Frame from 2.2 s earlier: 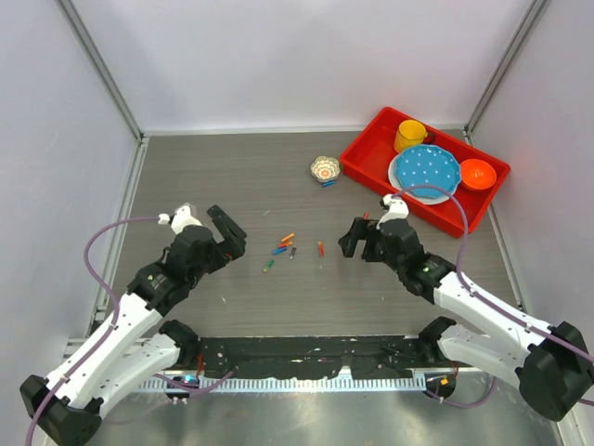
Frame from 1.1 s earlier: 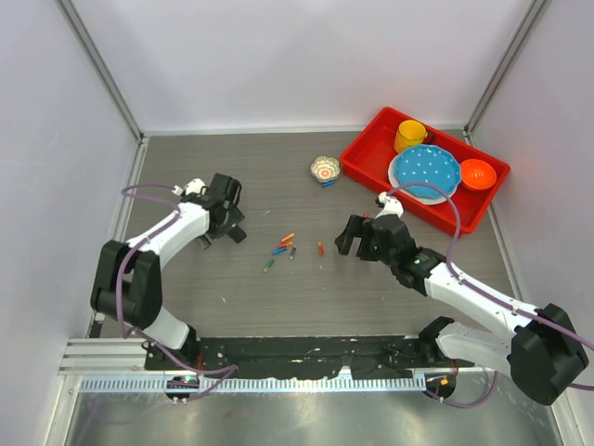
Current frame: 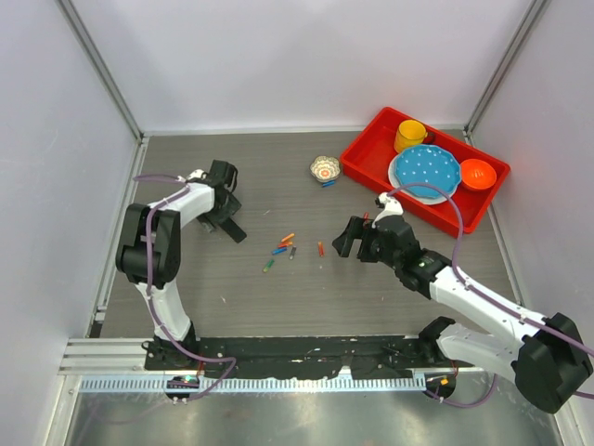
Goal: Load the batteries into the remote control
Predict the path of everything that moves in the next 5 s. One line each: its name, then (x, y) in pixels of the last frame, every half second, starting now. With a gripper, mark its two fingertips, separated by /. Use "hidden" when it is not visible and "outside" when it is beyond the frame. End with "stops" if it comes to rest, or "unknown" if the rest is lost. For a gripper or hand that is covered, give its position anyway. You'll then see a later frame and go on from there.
black remote control: (226, 224) (226, 224) (228, 225) (250, 230) (273, 233) (282, 232) (287, 233) stops
black battery cover: (238, 234) (237, 234) (237, 237) (257, 247) (278, 254) (287, 254) (291, 256) stops
robot's left gripper: (214, 229)/(231, 214) (217, 224)/(228, 216) (219, 225)/(229, 218) (237, 220)/(247, 213) (266, 224)/(273, 222) (280, 224)/(281, 223) (287, 221)/(287, 220) stops
robot's right gripper: (334, 243)/(361, 246) (334, 245)/(361, 247) (335, 245)/(362, 247) (339, 242)/(367, 244) (327, 244)/(350, 245) (312, 245)/(323, 244) (303, 250)/(313, 248) (294, 248)/(301, 246) (288, 248)/(293, 246) (287, 250)/(289, 248) (286, 252)/(288, 250)

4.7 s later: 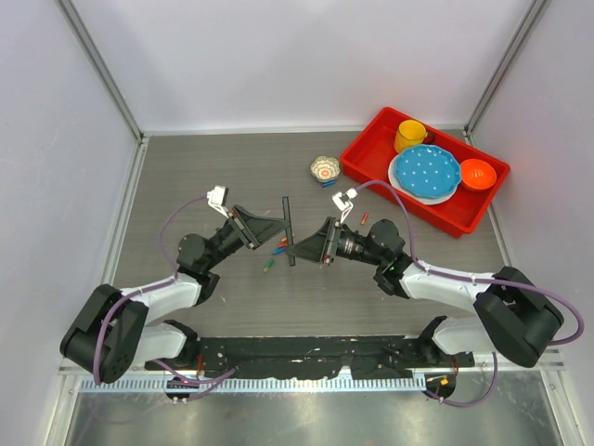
black remote control: (289, 231) (291, 237) (310, 233) (321, 231) (308, 236) (303, 237) (302, 237) (302, 237) (302, 236) (295, 231) (281, 237)
black battery cover: (291, 256) (294, 261) (315, 256) (329, 253) hidden hidden hidden hidden hidden (303, 251) (293, 253)
robot's left gripper: (288, 221)/(288, 221) (289, 221)/(287, 219) (270, 204)/(281, 201) (262, 224)/(284, 212) (284, 227)/(302, 223) (299, 231)/(314, 229) (297, 230)/(309, 228) (297, 230)/(307, 229) (303, 228)/(306, 227) (300, 224)/(303, 223) (281, 224)/(284, 223)
robot's right gripper: (286, 251)/(288, 249) (289, 256)/(291, 254) (306, 244)/(316, 240) (321, 249)/(335, 243) (310, 256)/(323, 248) (304, 258)/(316, 250) (303, 258)/(316, 250) (302, 258)/(315, 250) (302, 258)/(315, 250) (304, 255)/(322, 245) (313, 252)/(341, 244)

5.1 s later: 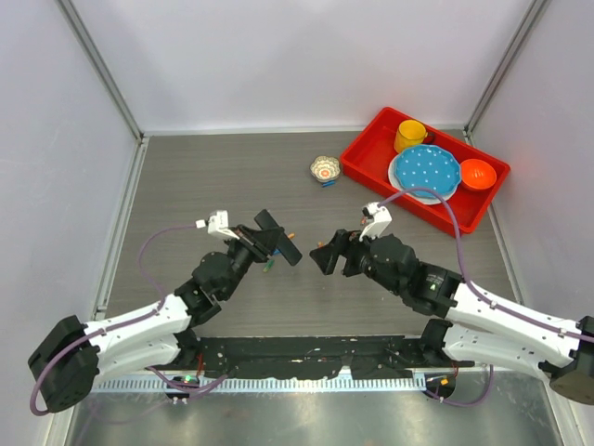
robot's right gripper: (312, 251)/(338, 248) (300, 240)/(312, 246) (294, 236)/(304, 242) (288, 240)/(300, 245) (286, 241)/(297, 247) (285, 241)/(294, 245) (285, 241)/(293, 245) (284, 241)/(290, 244) (282, 241)/(292, 246) (287, 237)/(303, 242) (307, 240)/(332, 232)

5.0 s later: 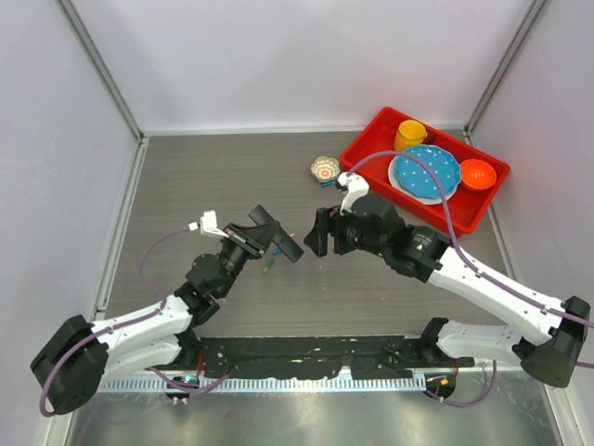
black remote control: (276, 233) (286, 236) (287, 236) (288, 237) (288, 237) (287, 237) (286, 237) (284, 237) (268, 244) (261, 253) (261, 255)
black battery cover: (292, 251) (300, 255) (301, 255) hidden hidden hidden hidden hidden hidden hidden (363, 251)
robot's left gripper: (275, 222)/(277, 221) (286, 224)/(287, 222) (288, 224)/(289, 222) (289, 225)/(290, 224) (289, 225)/(290, 224) (289, 225)/(290, 224) (288, 224)/(289, 223) (286, 227)/(287, 226) (267, 231)/(268, 230) (262, 244)/(263, 243) (261, 245)/(262, 244)
robot's right gripper: (306, 240)/(332, 232) (300, 256)/(327, 242) (298, 260)/(323, 245) (298, 262)/(318, 248) (299, 262)/(313, 253) (300, 262)/(313, 253) (301, 261)/(314, 252) (308, 257)/(321, 249) (354, 255)/(368, 253) (360, 257)/(374, 257) (356, 255)/(373, 255)

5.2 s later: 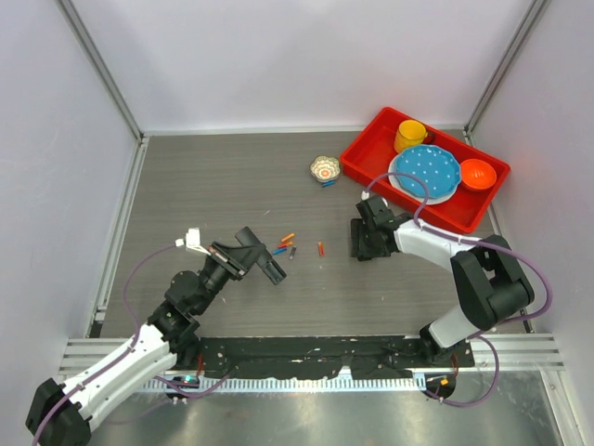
red-orange battery: hidden (365, 218) (365, 218) (365, 218) hidden hidden hidden hidden hidden hidden (342, 254)
robot's left gripper: (261, 245)/(263, 244) (262, 247)/(263, 246) (265, 250)/(266, 249) (268, 247)/(268, 247) (267, 248)/(267, 249) (268, 249)/(268, 250) stops
robot's right gripper: (355, 255)/(373, 255) (355, 228)/(384, 231) (356, 221)/(383, 228) (362, 216)/(380, 221) (360, 217)/(375, 220) (362, 219)/(373, 221) (367, 219)/(368, 219) (343, 231)/(344, 231) (343, 254)/(344, 254) (336, 255)/(348, 253) (339, 247)/(347, 245)

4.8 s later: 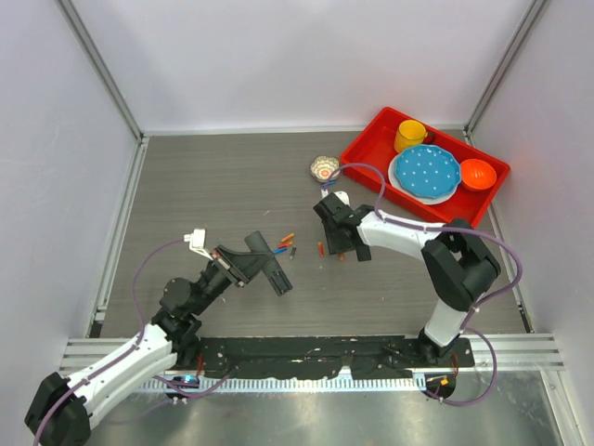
black remote control: (268, 263) (269, 263) (269, 264) (269, 264) (269, 264) (272, 263) (275, 262) (280, 259) (285, 255) stops
robot's left gripper: (272, 252)/(272, 252) (272, 252)/(273, 252) (273, 252)/(273, 253) (272, 252)/(273, 252) (272, 252)/(273, 252) (273, 253)/(273, 253) (280, 249)/(280, 249) (289, 245)/(290, 243) stops
robot's right gripper: (337, 250)/(346, 248) (339, 249)/(347, 247) (339, 250)/(346, 248) (339, 250)/(345, 249) (338, 249)/(344, 248) (340, 250)/(343, 249) (319, 241)/(322, 240) (302, 261)/(306, 259) (294, 261)/(298, 259) stops

